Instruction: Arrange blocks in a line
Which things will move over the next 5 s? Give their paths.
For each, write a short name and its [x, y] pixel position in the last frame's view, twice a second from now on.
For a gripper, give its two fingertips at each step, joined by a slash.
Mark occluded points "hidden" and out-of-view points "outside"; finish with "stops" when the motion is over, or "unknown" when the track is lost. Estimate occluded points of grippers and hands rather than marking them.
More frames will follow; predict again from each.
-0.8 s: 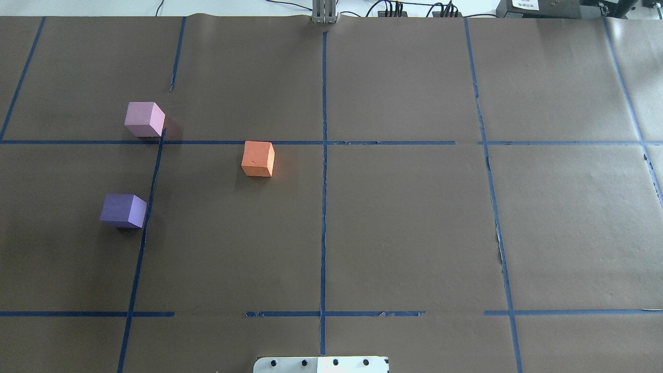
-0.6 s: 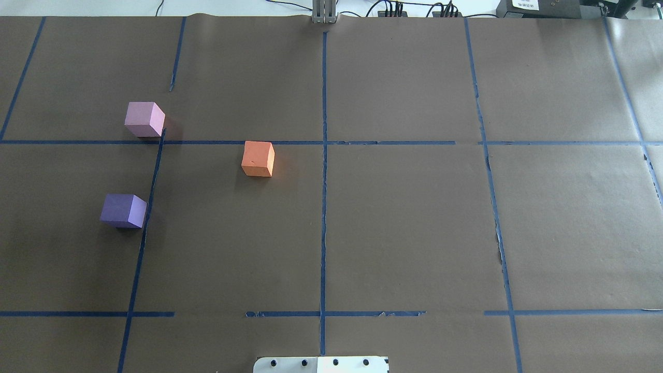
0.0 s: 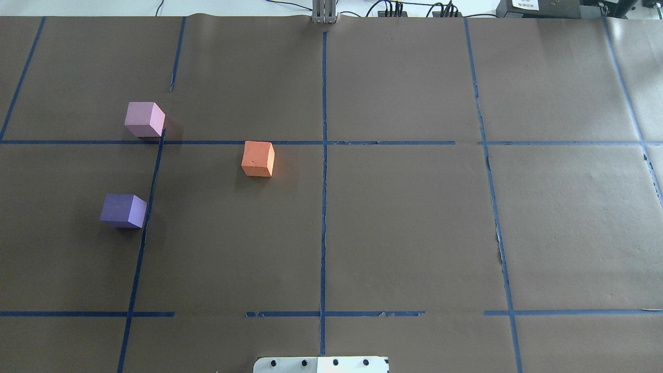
orange block: [258, 159] [258, 159] [258, 159] [258, 159] [258, 159] [254, 158] [235, 148] [189, 143] [146, 150] [135, 153] [135, 154]
robot's left gripper: outside [58, 104]/[93, 108] [203, 143]/[240, 141] [234, 158]/[271, 156] [233, 161]/[270, 160] [235, 165]/[269, 164] [236, 160]/[258, 158] [166, 149]/[187, 150] [126, 156]/[146, 158] [112, 151]/[148, 154] [42, 101]/[84, 108]

